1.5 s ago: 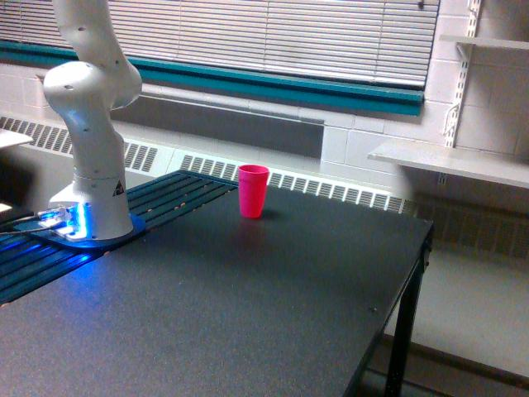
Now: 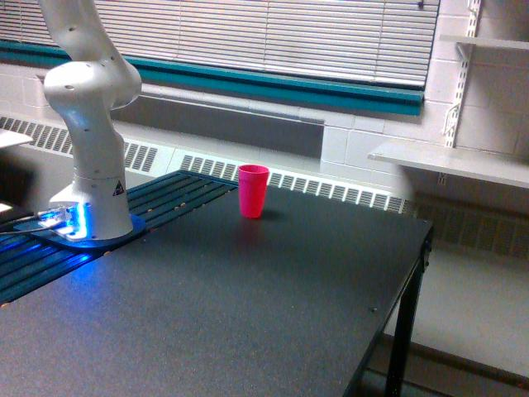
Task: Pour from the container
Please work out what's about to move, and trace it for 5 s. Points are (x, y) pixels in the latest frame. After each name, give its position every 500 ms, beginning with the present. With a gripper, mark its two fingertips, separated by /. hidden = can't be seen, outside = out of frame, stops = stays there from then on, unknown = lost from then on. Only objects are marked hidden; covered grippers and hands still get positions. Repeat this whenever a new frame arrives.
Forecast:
clear plastic cup: hidden (343, 2) (322, 17) (308, 36) (305, 54) (302, 57) (287, 60) (271, 64) (264, 73) (269, 83) (270, 86)
brown nuts: hidden (340, 10) (317, 26) (303, 50) (298, 66) (296, 69) (280, 72) (265, 75) (258, 83) (264, 93) (266, 95)
gripper: outside outside (324, 18)/(323, 19) (309, 42)/(308, 43) (306, 61)/(306, 61) (303, 64)/(304, 65) (295, 68)/(296, 68) (273, 69)/(274, 69) (264, 78)/(264, 77) (270, 93)/(271, 92) (272, 90)/(274, 89)

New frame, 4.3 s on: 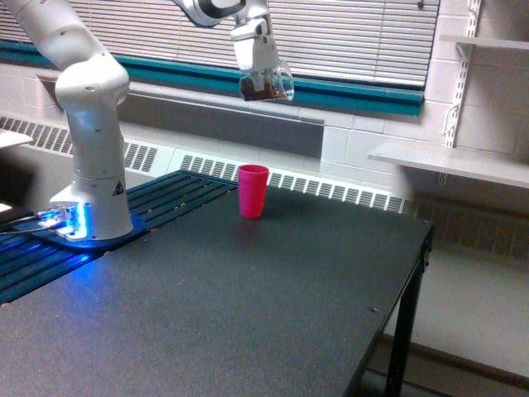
clear plastic cup: (267, 82) (272, 85) (268, 87) (260, 92) (256, 96) (252, 102) (248, 110) (246, 116) (244, 119) (243, 123) (242, 127)
brown nuts: (261, 92) (267, 94) (264, 96) (257, 101) (254, 105) (252, 111) (252, 122) (253, 132) (253, 141) hidden hidden
gripper: (267, 87)/(268, 87) (273, 92)/(274, 91) (269, 92)/(271, 91) (261, 96)/(263, 96) (254, 102)/(256, 101) (251, 105)/(253, 104) (248, 113)/(250, 112) (245, 118)/(247, 117) (244, 121)/(246, 120) (241, 126)/(243, 126) (238, 132)/(240, 131)

